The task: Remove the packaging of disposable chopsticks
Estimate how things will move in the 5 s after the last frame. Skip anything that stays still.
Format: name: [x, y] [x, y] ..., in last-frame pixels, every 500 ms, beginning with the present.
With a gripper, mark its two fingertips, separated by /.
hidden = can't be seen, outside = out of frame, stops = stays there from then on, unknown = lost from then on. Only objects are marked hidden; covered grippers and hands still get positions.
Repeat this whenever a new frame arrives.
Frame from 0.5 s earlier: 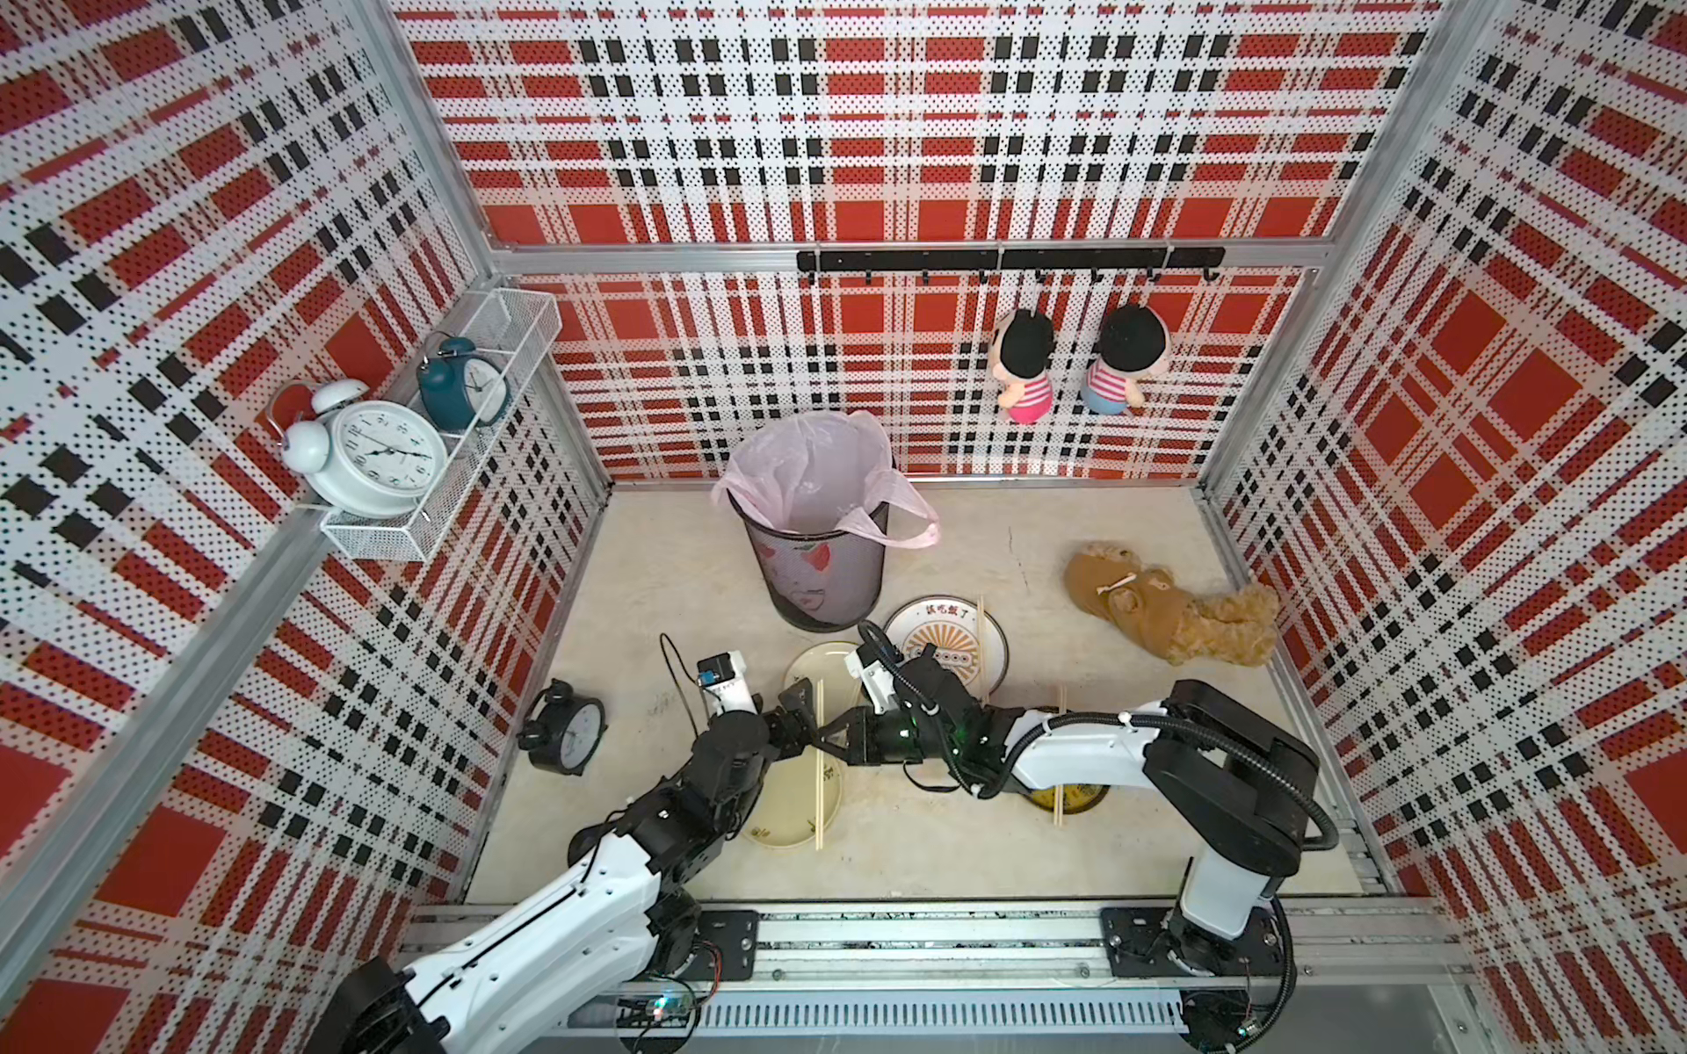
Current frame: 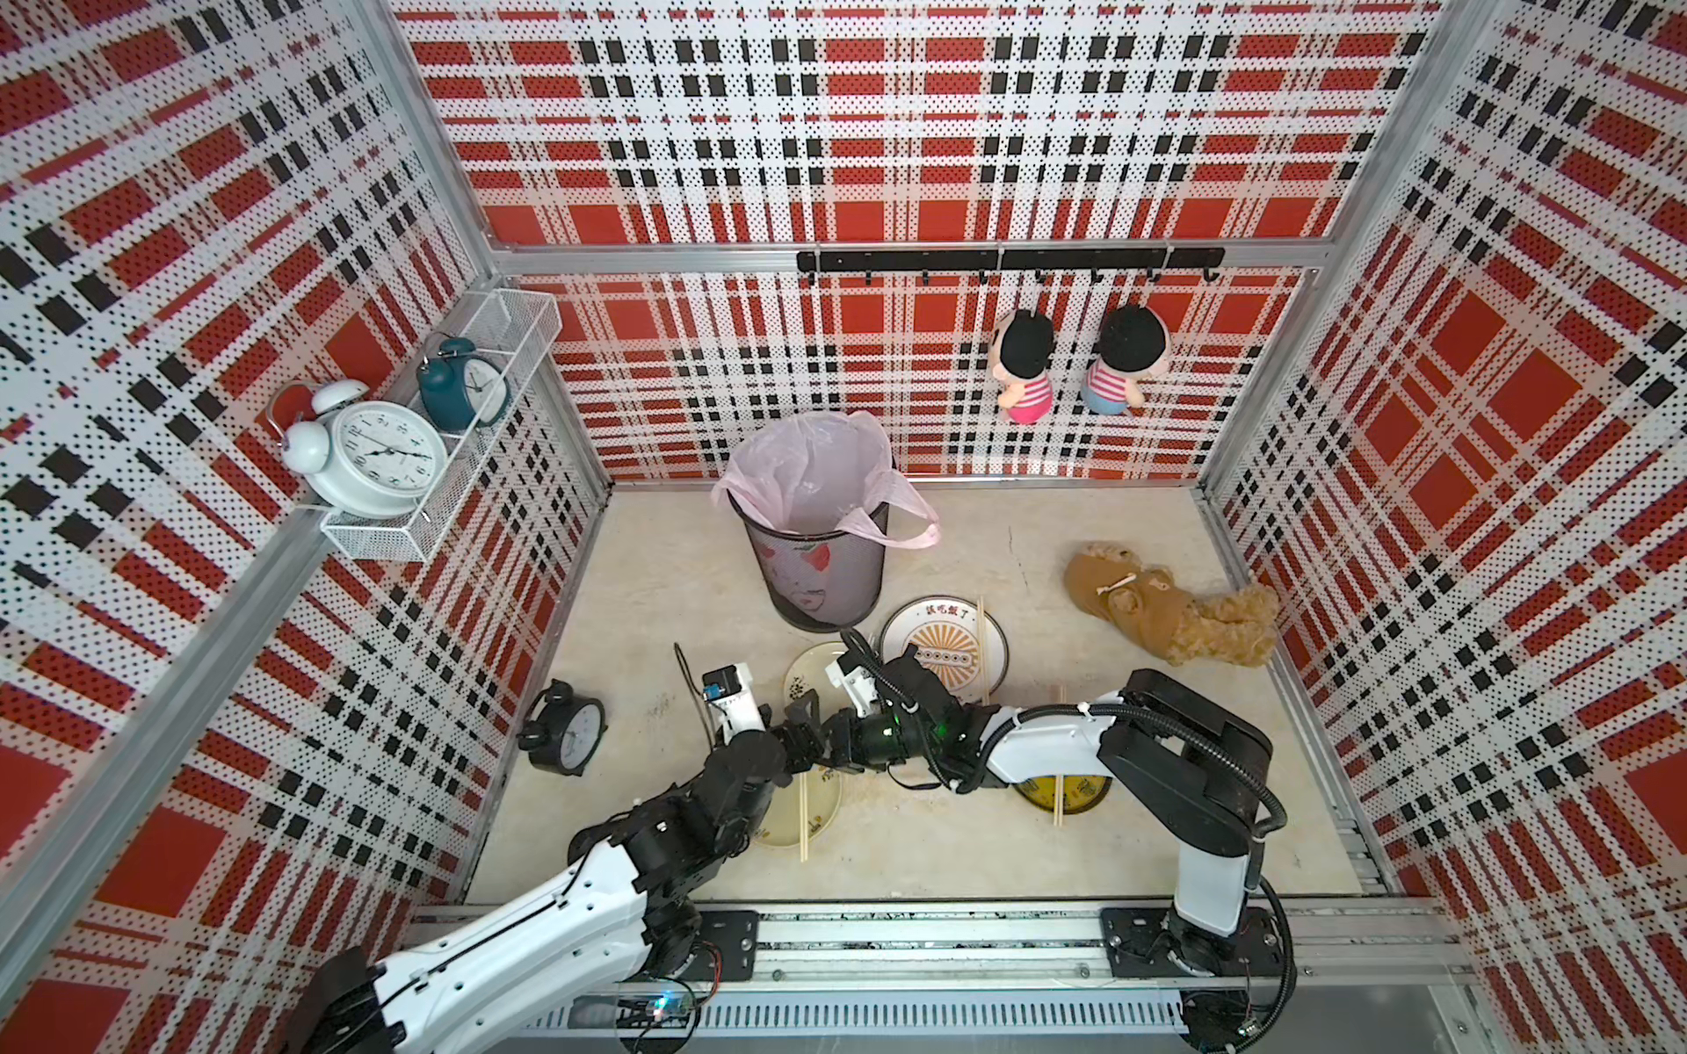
robot's left gripper: [769, 707]/[815, 695] [756, 742]/[803, 727] [746, 752]/[794, 735] [745, 749]/[789, 733] [748, 749]/[792, 734] [752, 750]/[793, 736] [754, 751]/[795, 738] [753, 750]/[796, 736] [753, 743]/[797, 728] [747, 718]/[806, 701] [696, 641]/[761, 624]
robot's right gripper: [795, 755]/[797, 755] [784, 764]/[785, 765] [777, 769]/[779, 770] [777, 772]/[779, 772] [779, 773]/[781, 774] [782, 770]/[783, 770] [782, 768]/[787, 770] [783, 767]/[791, 769] [785, 762]/[795, 764] [805, 734]/[827, 733] [994, 578]/[1056, 578]

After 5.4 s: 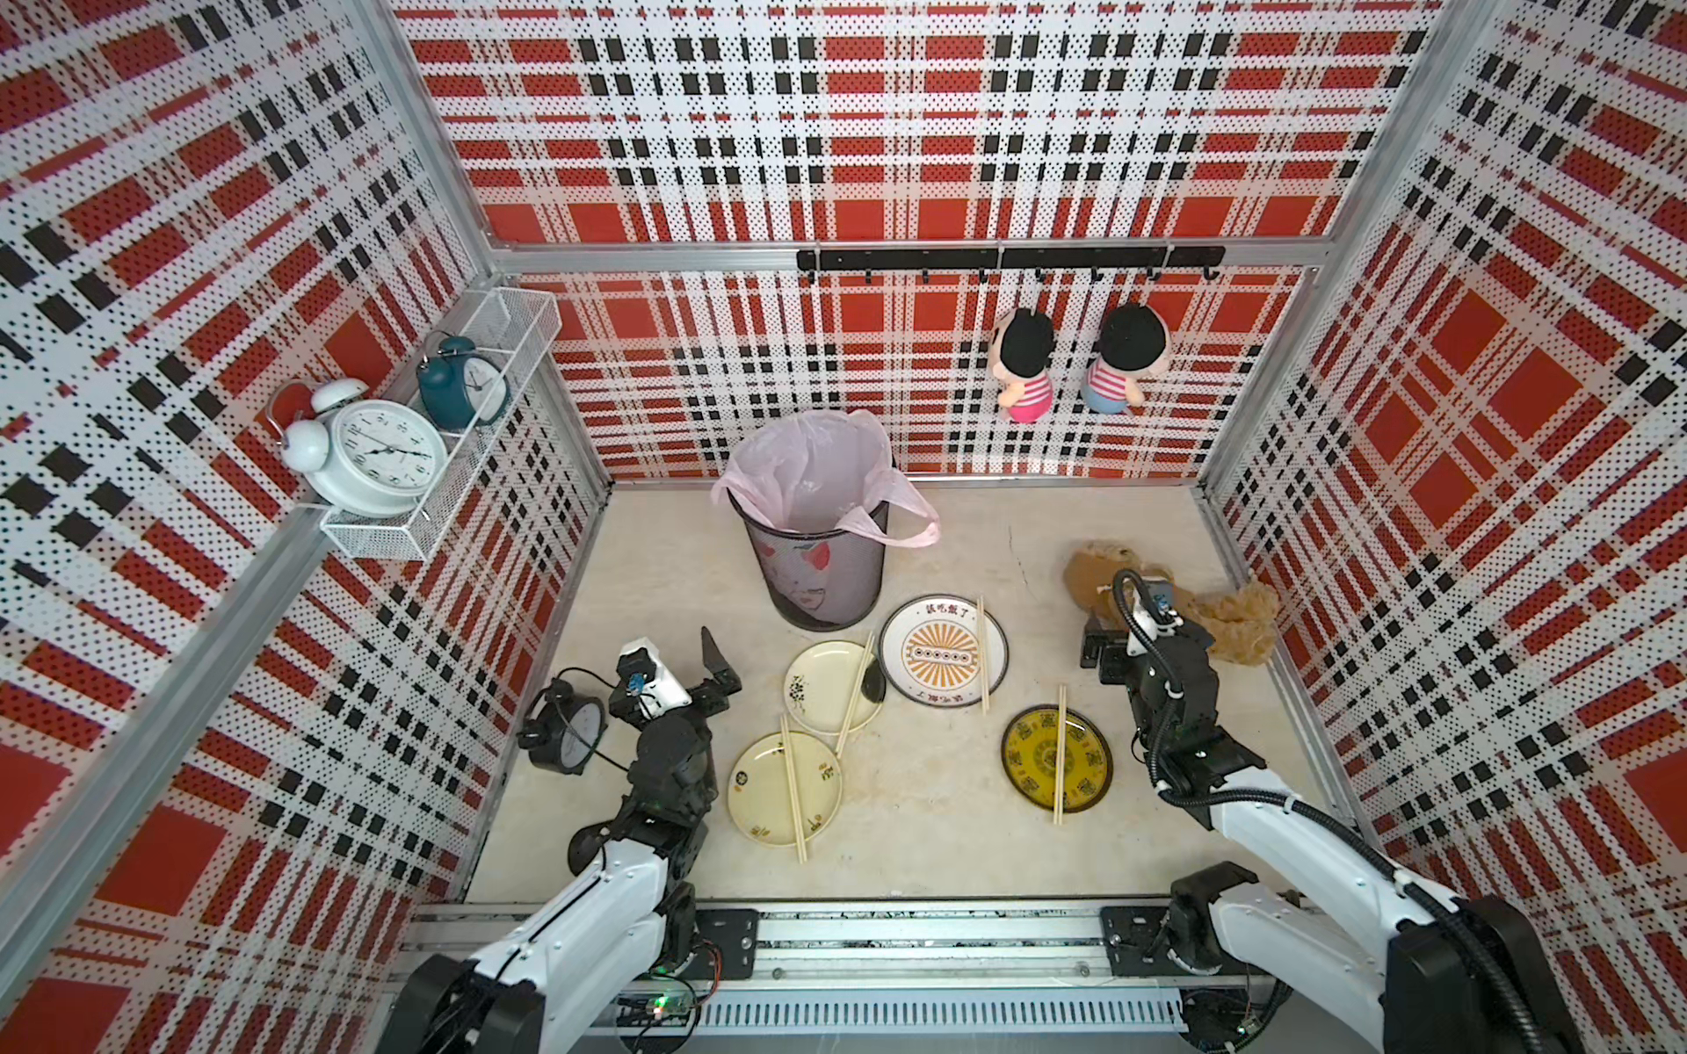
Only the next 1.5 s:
robot's left gripper: [636, 659]/[703, 632] [610, 663]/[679, 634] [625, 652]/[692, 630] [631, 624]/[697, 604]

